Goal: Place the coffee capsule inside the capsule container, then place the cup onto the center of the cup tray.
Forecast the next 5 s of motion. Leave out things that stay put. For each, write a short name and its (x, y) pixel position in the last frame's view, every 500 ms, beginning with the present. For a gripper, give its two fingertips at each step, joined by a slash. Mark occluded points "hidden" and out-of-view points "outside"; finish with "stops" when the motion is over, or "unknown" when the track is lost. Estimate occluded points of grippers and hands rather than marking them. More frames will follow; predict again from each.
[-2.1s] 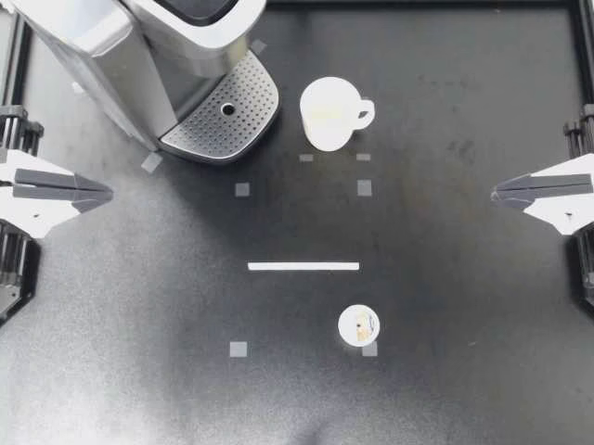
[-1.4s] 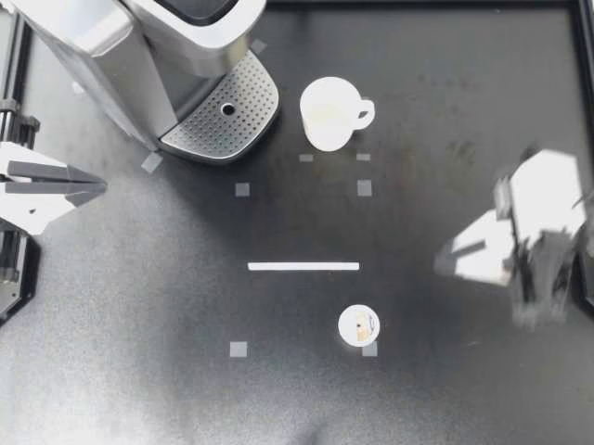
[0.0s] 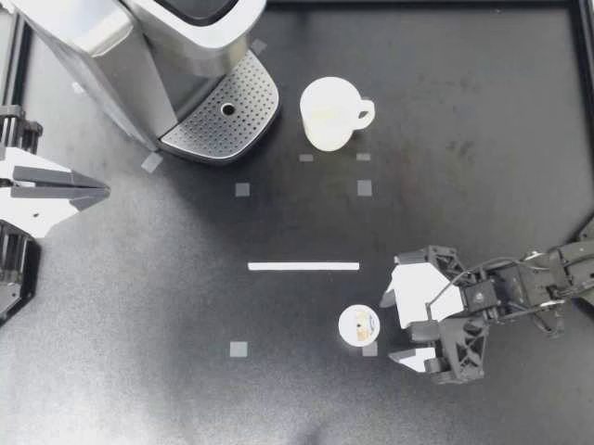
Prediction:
white coffee capsule: (359, 325) (359, 325) (359, 325) (359, 325) (358, 313) (356, 297) (355, 282) (360, 280) (366, 277) stops
robot's left gripper: (103, 190)/(102, 198) (102, 190)/(102, 197) (104, 192)/(103, 199) (103, 192)/(103, 199) (106, 192)/(105, 200) (195, 173)/(196, 179) (213, 148)/(214, 154) (231, 95)/(232, 101) (234, 78)/(234, 82) (237, 59)/(237, 62) (230, 44)/(231, 48)
robot's right gripper: (397, 367)/(386, 297) (382, 358)/(371, 288) (371, 360)/(359, 290) (364, 360)/(352, 292) (361, 348)/(354, 302) (357, 326)/(352, 276) (362, 303)/(360, 255) (369, 299)/(367, 252) stops

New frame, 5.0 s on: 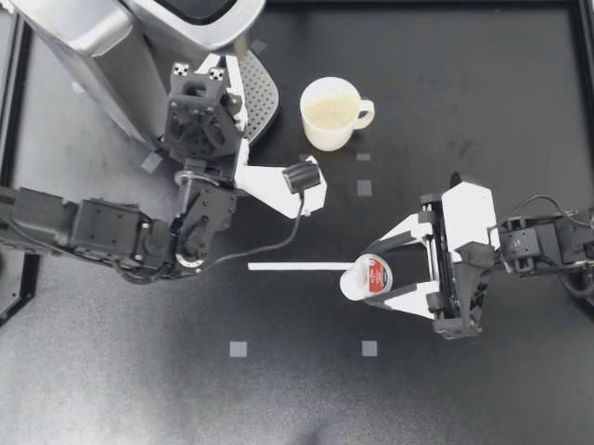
white coffee capsule: (366, 277) (361, 270) (353, 257) (334, 216) (320, 132) (301, 56) (269, 18) (253, 16) (246, 15) (239, 15) (232, 18)
silver coffee machine lid: (197, 17) (195, 13) (189, 8) (169, 3) (166, 2) stops
robot's left gripper: (230, 44)/(231, 48) outside outside outside outside outside outside outside outside outside outside
robot's right gripper: (373, 298)/(371, 252) (369, 296)/(367, 247) (364, 279)/(361, 228) (347, 242)/(347, 187) (327, 186)/(333, 128) (314, 62)/(333, 8) (266, 40)/outside (253, 37)/outside (245, 37)/outside (235, 41)/outside (227, 47)/outside

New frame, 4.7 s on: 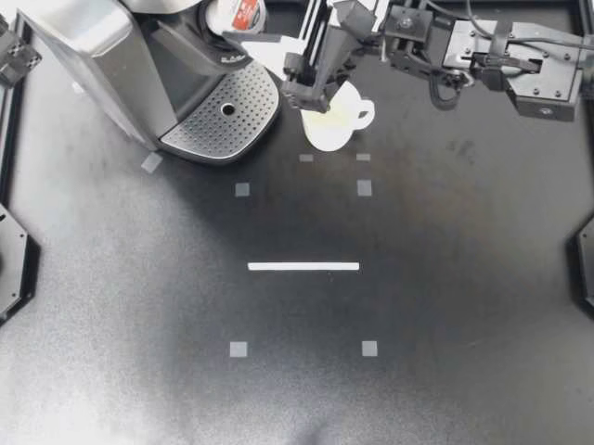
silver coffee machine lid: (163, 2) (163, 2) (164, 3) (165, 3) (180, 8) (190, 12) (193, 13) (195, 15) stops
robot's left gripper: outside outside outside outside outside outside outside/(213, 4) outside/(245, 3) outside outside/(150, 3) outside/(109, 1)
robot's right gripper: (232, 39)/outside (227, 47)/outside (258, 79)/(280, 1) (308, 66)/(324, 10) (319, 70)/(335, 14) (332, 71)/(347, 15) (353, 74)/(368, 18) (357, 84)/(372, 33) (392, 59)/(408, 8) (399, 99)/(403, 51) (393, 111)/(391, 69)

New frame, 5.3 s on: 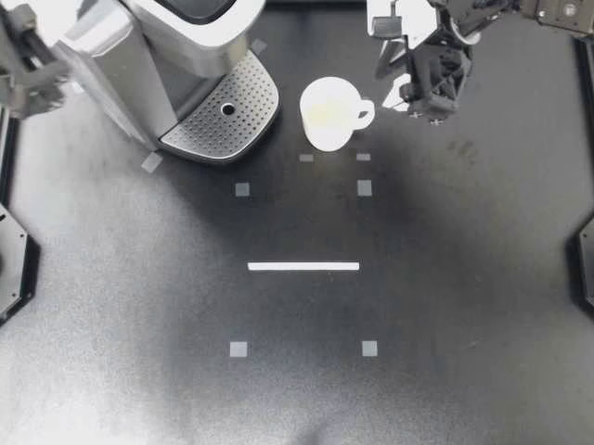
cream cup with handle: (332, 113) (332, 113) (332, 113) (332, 113) (330, 114) (319, 113) (281, 108) (259, 98) (241, 91) (237, 92) (234, 92)
robot's left gripper: outside/(91, 3) outside/(84, 4) outside/(84, 4) outside/(86, 6) (82, 0)/(86, 6) (83, 2)/(88, 8) (82, 1)/(87, 7) (80, 3)/(84, 9) (72, 6)/(76, 12) stops
robot's right gripper: (383, 114)/(382, 69) (372, 119)/(373, 75) (368, 128)/(369, 84) (365, 138)/(366, 97) (365, 123)/(365, 110) (356, 120)/(356, 109) (312, 111)/(312, 99) (286, 100)/(286, 88) (273, 94)/(274, 83) (270, 97)/(271, 85) (271, 109)/(272, 69)

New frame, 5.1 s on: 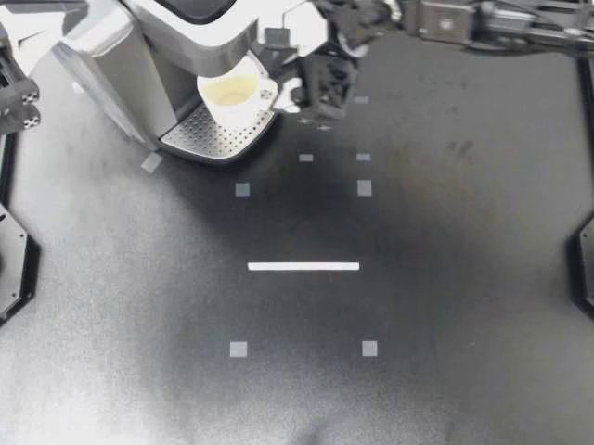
robot's left gripper: (76, 10)/(81, 16) outside outside outside outside outside outside outside outside outside outside
robot's right gripper: (275, 110)/(276, 70) (312, 109)/(316, 69) (349, 115)/(352, 99) (357, 118)/(360, 102) stops

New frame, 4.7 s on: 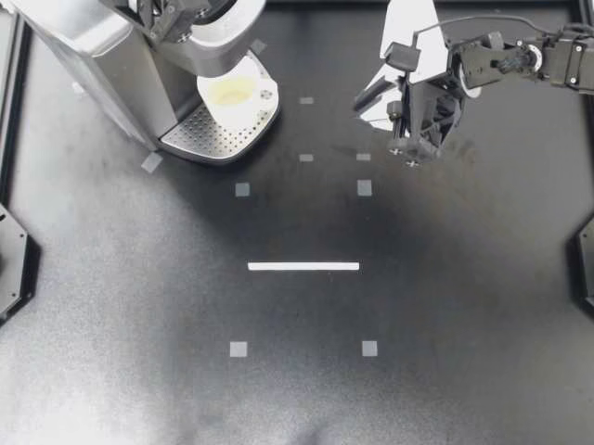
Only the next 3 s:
robot's left gripper: outside outside (229, 33)/(232, 40) (212, 103)/(213, 110) (210, 121)/(211, 128) (208, 129)/(208, 136) (206, 137)/(206, 143)
robot's right gripper: (358, 119)/(361, 102) (358, 116)/(362, 99) (355, 140)/(359, 121) (367, 162)/(373, 141) (381, 160)/(386, 138) (397, 150)/(402, 128) (397, 149)/(402, 126)

